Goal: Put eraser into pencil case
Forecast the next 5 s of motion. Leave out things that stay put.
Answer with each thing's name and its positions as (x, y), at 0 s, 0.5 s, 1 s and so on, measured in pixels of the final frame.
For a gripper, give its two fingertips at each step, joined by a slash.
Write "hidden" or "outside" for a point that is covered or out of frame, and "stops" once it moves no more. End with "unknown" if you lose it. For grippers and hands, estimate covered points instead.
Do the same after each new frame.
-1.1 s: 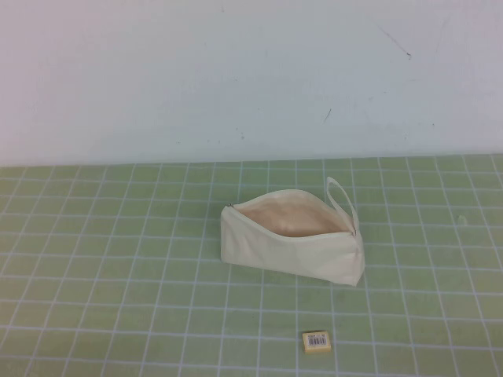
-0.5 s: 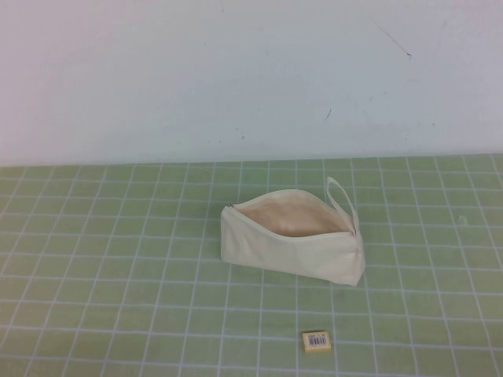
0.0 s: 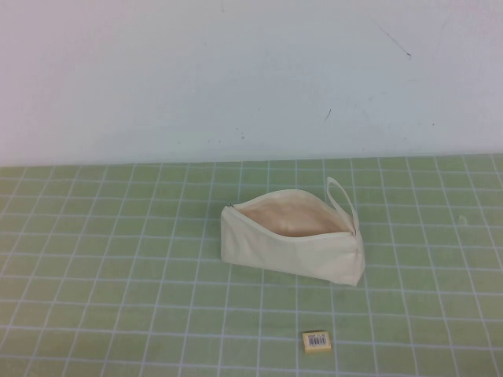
robot's right gripper: outside outside outside outside (416, 340)/(416, 339) (313, 330)/(338, 317) (300, 347)/(333, 333) (285, 306)/(306, 294) (281, 206)/(302, 196) (288, 191)/(304, 186) (400, 168)/(400, 168)

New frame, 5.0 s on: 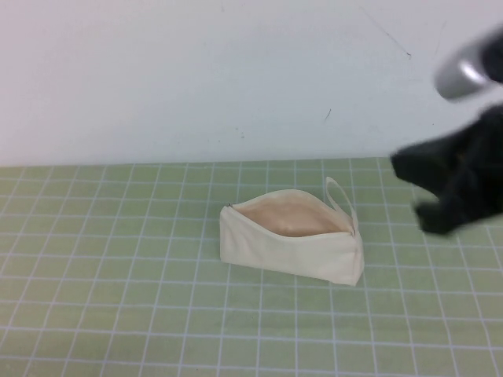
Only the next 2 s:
robot's right gripper: (400, 168)/(400, 168) outside outside outside outside

